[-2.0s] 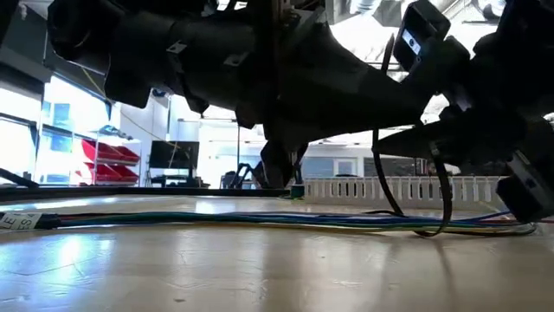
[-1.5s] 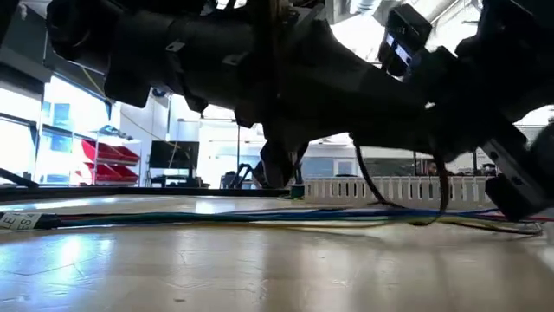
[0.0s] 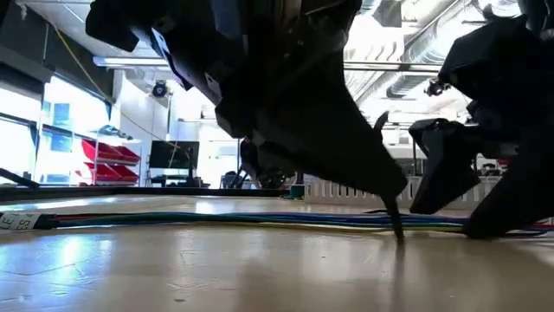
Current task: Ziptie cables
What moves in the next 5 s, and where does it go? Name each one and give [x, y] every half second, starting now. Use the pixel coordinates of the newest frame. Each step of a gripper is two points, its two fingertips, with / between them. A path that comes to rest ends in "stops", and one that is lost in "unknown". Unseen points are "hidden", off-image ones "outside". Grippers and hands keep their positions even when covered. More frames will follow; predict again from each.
black zip tie: [391, 189] [348, 186] [358, 175] [361, 175] [363, 176] [365, 176] [365, 176] [365, 176] [362, 175] [359, 174] [357, 173]
left gripper: [403, 187]/[398, 185] [357, 190]/[352, 188] [387, 163]/[383, 160] [396, 165]/[391, 162] [404, 167]/[400, 165] [411, 170]/[407, 167] [413, 174]/[408, 172] [414, 175]/[410, 173] [417, 164]/[413, 163] [420, 154]/[415, 152] [422, 146]/[417, 145]
right gripper: [470, 235]/[415, 212] [466, 233]/[454, 225] [460, 224]/[444, 217] [467, 197]/[446, 196] [474, 171]/[447, 175] [473, 150]/[445, 157] [438, 150]/[426, 150] [412, 152]/[411, 146] [419, 156]/[417, 150] [426, 161]/[422, 155] [432, 165]/[427, 158]

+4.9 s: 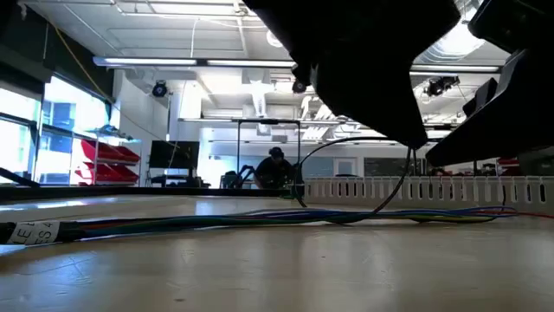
black zip tie: [357, 173] [357, 174] [356, 176] [355, 178] [354, 179] [335, 180] [340, 162] [346, 154] [346, 155] [345, 160] [345, 162]
left gripper: [422, 145]/[417, 144] [421, 150]/[415, 149] [420, 154]/[415, 153] [421, 157]/[415, 156] [420, 159]/[415, 158] [403, 162]/[398, 161] [413, 135]/[408, 134] [421, 120]/[415, 119] [419, 121]/[414, 120] [409, 134]/[404, 133] [408, 137]/[403, 136]
right gripper: [432, 165]/[427, 158] [433, 167]/[428, 160] [433, 165]/[428, 158] [431, 161]/[426, 154] [431, 164]/[426, 156] [484, 173]/[479, 165] [454, 154]/[439, 140] [427, 140]/[414, 127] [434, 135]/[424, 125] [497, 127]/[466, 111] [464, 137]/[439, 118]

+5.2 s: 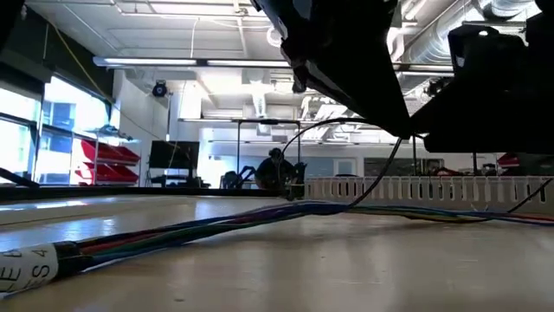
black zip tie: [345, 161] [349, 157] [341, 165] [331, 175] [325, 175] [323, 174] [321, 172] [319, 172] [323, 162] [317, 170] [314, 170]
left gripper: [409, 136]/[404, 135] [419, 131]/[414, 129] [405, 134]/[404, 132] [377, 131]/[383, 126] [360, 119]/[366, 113] [372, 124]/[375, 117] [384, 128]/[384, 121] [377, 143]/[377, 137] [385, 131]/[384, 124] [390, 118]/[390, 112] [378, 136]/[380, 129]
right gripper: [426, 146]/[410, 127] [420, 146]/[414, 136] [409, 153]/[403, 143] [400, 163]/[394, 152] [395, 161]/[389, 151] [389, 153]/[384, 144] [384, 145]/[379, 137] [377, 145]/[373, 137] [389, 140]/[383, 133] [401, 155]/[393, 146] [400, 154]/[392, 146]

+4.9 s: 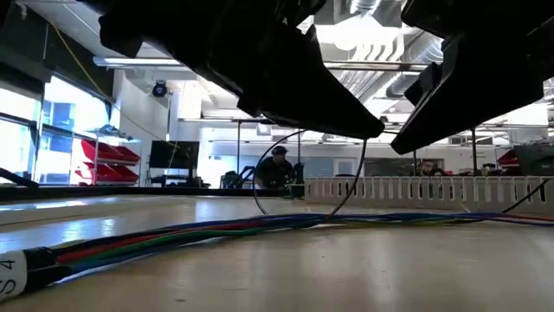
black zip tie: [315, 170] [312, 171] [394, 145] [440, 182] [478, 211] stops
multicoloured cable bundle: [277, 223] [277, 223] [277, 165] [360, 207] [427, 240] stops
white slotted cable duct: [433, 192] [433, 192] [433, 192] [433, 192] [433, 192] [433, 192] [433, 192] [433, 191] [415, 192] [376, 192] [332, 192]
left gripper: [380, 134]/[382, 128] [368, 140]/[370, 133] [351, 136]/[354, 129] [354, 141]/[358, 134] [357, 145]/[361, 138] [344, 153]/[348, 148] [301, 188]/[311, 178] [310, 192]/[316, 186] [281, 196]/[286, 192] [242, 175]/[247, 170] [203, 147]/[208, 142]
right gripper: [399, 153]/[391, 146] [403, 158]/[396, 150] outside outside outside outside [481, 149]/[476, 139] [461, 113]/[465, 82] [467, 105]/[478, 68] [469, 158]/[450, 129] [468, 223]/[410, 206]

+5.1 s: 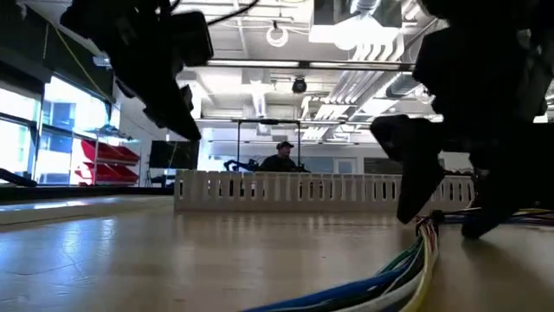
black zip tie: [478, 211] [438, 209] [398, 206] [400, 204] [383, 210] [372, 195] [372, 150] [372, 105] [377, 87] [390, 72] [381, 153]
multicoloured cable bundle: [427, 240] [377, 231] [333, 217] [333, 219] [330, 216] [330, 200] [331, 166] [333, 132] [342, 119] [368, 100] [333, 165]
left gripper: [195, 141]/[200, 137] [204, 154]/[215, 144] [191, 231]/[211, 220] [134, 230]/[154, 227] [112, 215]/[129, 212] [100, 176]/[117, 173] [104, 104]/[123, 100] [107, 32]/[129, 27] [113, 16]/[134, 11] outside [187, 120]/[198, 118]
right gripper: [468, 237]/[403, 222] [408, 232]/[390, 227] [396, 226]/[388, 222] [414, 226]/[405, 223] [468, 227]/[454, 224] [502, 227]/[482, 224] [503, 227]/[479, 224] [504, 226]/[475, 224] [486, 204]/[472, 201] [454, 141]/[447, 136] [429, 145]/[424, 140]

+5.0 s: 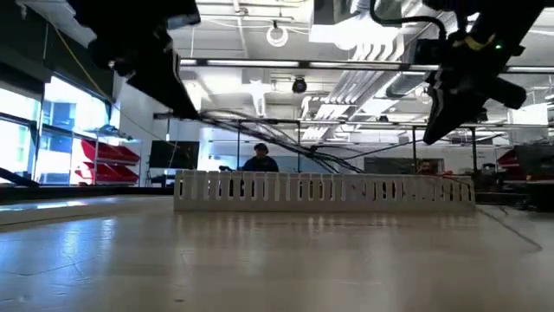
black zip tie: [381, 153] [394, 152] [356, 119] [356, 124] [368, 140] [377, 135] stops
multicoloured cable bundle: [333, 165] [329, 182] [322, 191] stops
left gripper: [187, 120]/[198, 118] [183, 174]/[196, 171] [189, 171]/[199, 168] [190, 148]/[198, 143] [190, 120]/[196, 114] [185, 131]/[190, 125] [183, 132]/[189, 126] [183, 128]/[189, 122] [183, 132]/[190, 125] [183, 157]/[191, 151] [183, 177]/[191, 171]
right gripper: [429, 145]/[424, 140] [425, 146]/[420, 142] [439, 149]/[432, 145] [454, 164]/[447, 157] [469, 181]/[462, 172] [467, 173]/[461, 170] [490, 183]/[482, 181] [498, 166]/[491, 163] [476, 184]/[470, 182] [473, 185]/[467, 183] [471, 186]/[466, 184]

